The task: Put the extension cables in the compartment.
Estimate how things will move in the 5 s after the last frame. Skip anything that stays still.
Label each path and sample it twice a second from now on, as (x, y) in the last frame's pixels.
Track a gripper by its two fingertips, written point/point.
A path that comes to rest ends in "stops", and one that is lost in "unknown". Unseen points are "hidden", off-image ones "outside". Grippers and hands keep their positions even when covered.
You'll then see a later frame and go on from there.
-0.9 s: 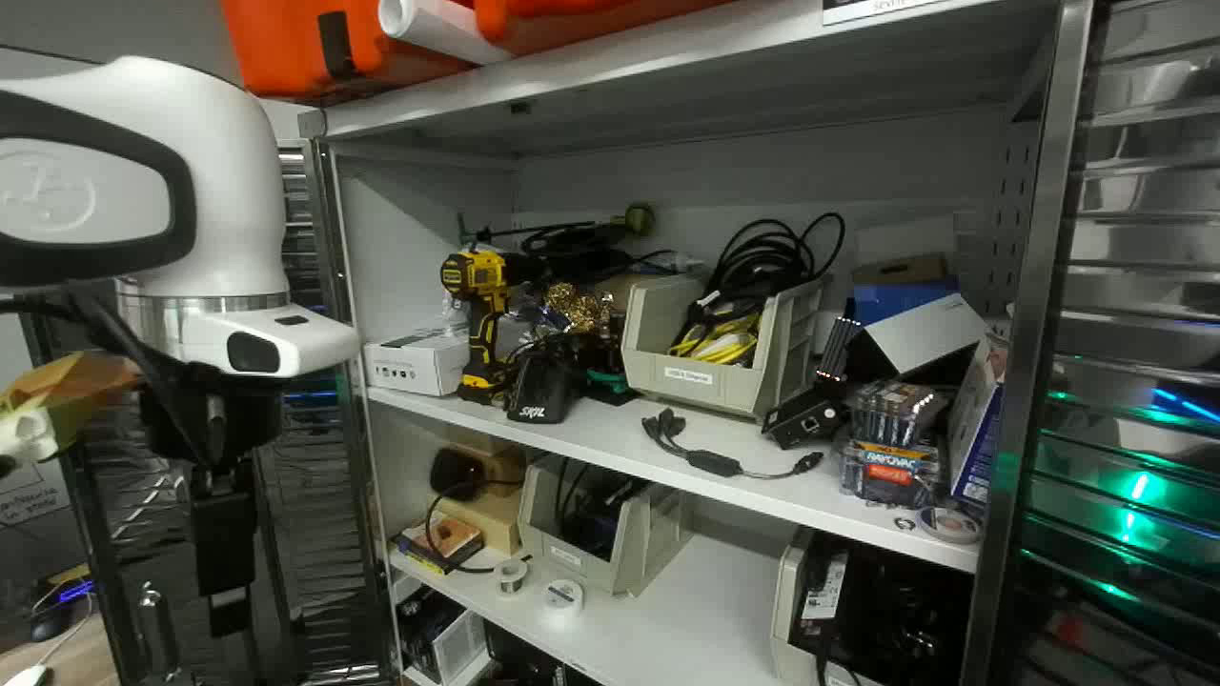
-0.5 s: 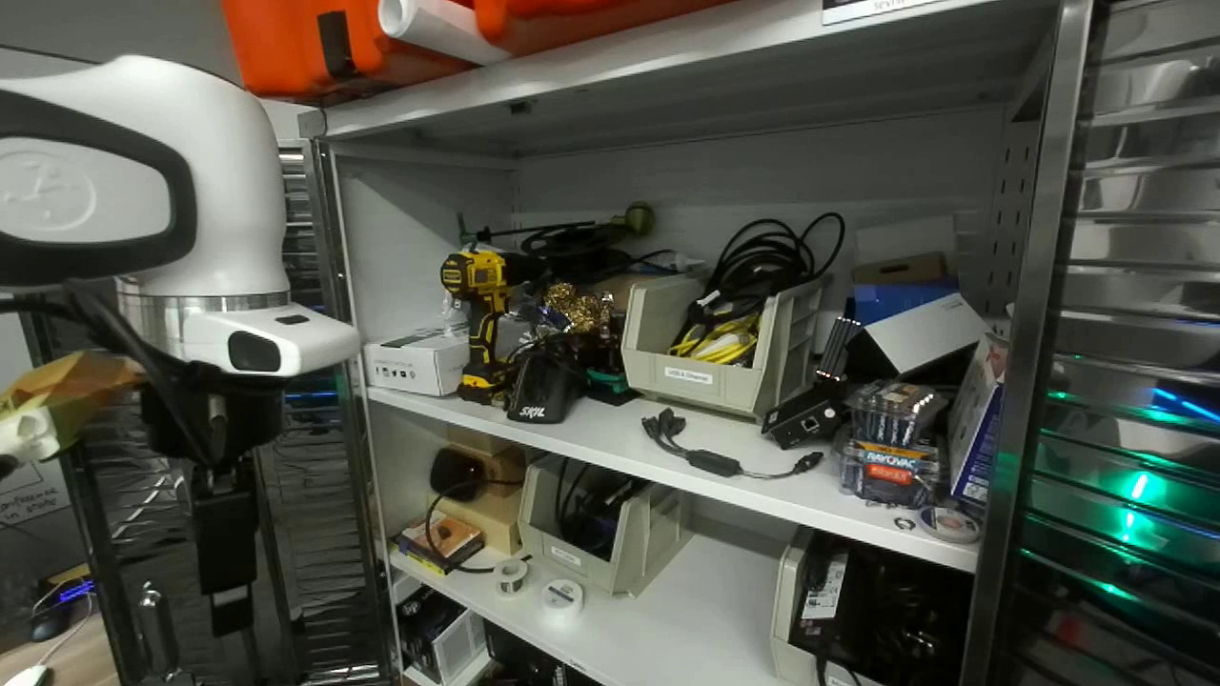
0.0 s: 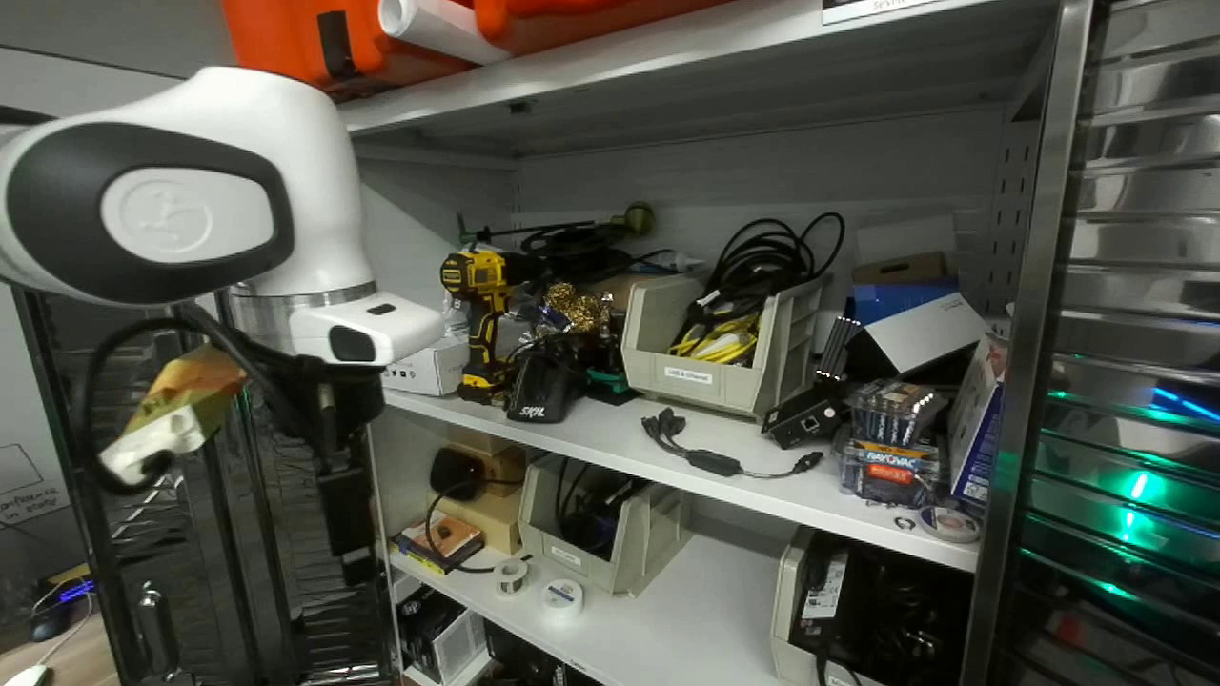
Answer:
black extension cable with inline switch: (713, 455) (713, 455) (713, 455) (713, 455) (713, 455) (713, 455) (713, 455) (710, 455) (693, 453) (671, 454) (652, 436)
gripper: (358, 577)/(348, 517) (527, 505)/(516, 455) (611, 456)/(601, 417) (681, 460)/(673, 419) (706, 454)/(700, 412) (697, 464)/(692, 425) (707, 475)/(702, 438) (715, 485)/(710, 456) (711, 468)/(707, 456) (669, 478)/(663, 468) (640, 457)/(631, 450)

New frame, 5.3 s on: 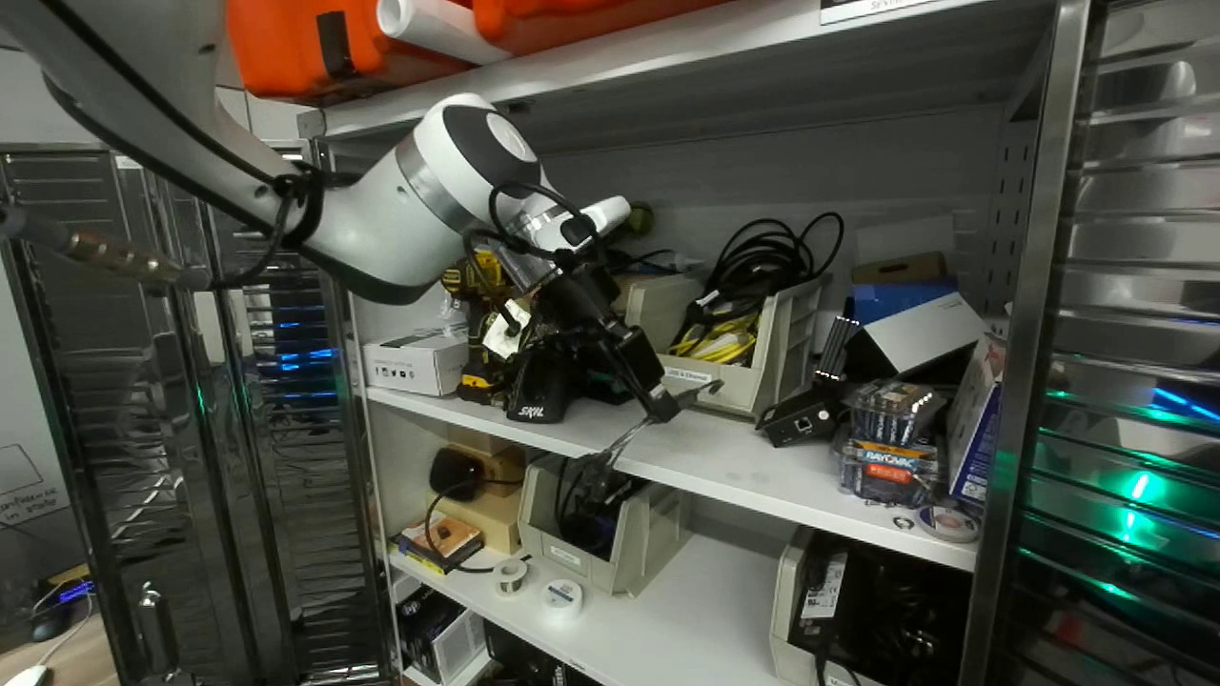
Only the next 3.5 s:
black extension cable with inline switch: (642, 427) (669, 350) (687, 271) (717, 273) (712, 305) (711, 315) stops
gripper: (672, 415)/(661, 412) (686, 334)/(674, 337) (705, 234)/(693, 242) (743, 245)/(731, 252) (747, 242)/(721, 255) (715, 277)/(682, 284) (627, 352)/(594, 343) (501, 447)/(467, 424)

